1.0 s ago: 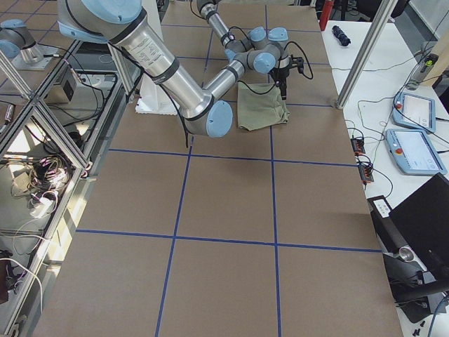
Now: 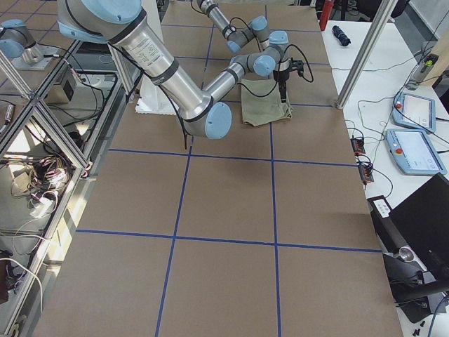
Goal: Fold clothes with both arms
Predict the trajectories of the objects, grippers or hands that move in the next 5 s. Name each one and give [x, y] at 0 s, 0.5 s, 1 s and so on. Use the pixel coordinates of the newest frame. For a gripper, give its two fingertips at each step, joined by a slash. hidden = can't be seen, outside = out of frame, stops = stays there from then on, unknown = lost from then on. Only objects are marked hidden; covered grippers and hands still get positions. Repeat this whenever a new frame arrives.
robot's left gripper: [281, 76]/[281, 76] [274, 50]/[272, 56] [268, 16]/[262, 24] outside/[251, 4] outside/[243, 1] outside/[239, 0] outside outside outside stops
robot's right gripper: [282, 91]/[284, 102] [282, 102]/[285, 115] [279, 140]/[286, 156] [240, 202]/[246, 224] [217, 220]/[219, 245] [218, 220]/[220, 245] [218, 220]/[221, 244] [219, 219]/[222, 244] [220, 216]/[224, 240] stops

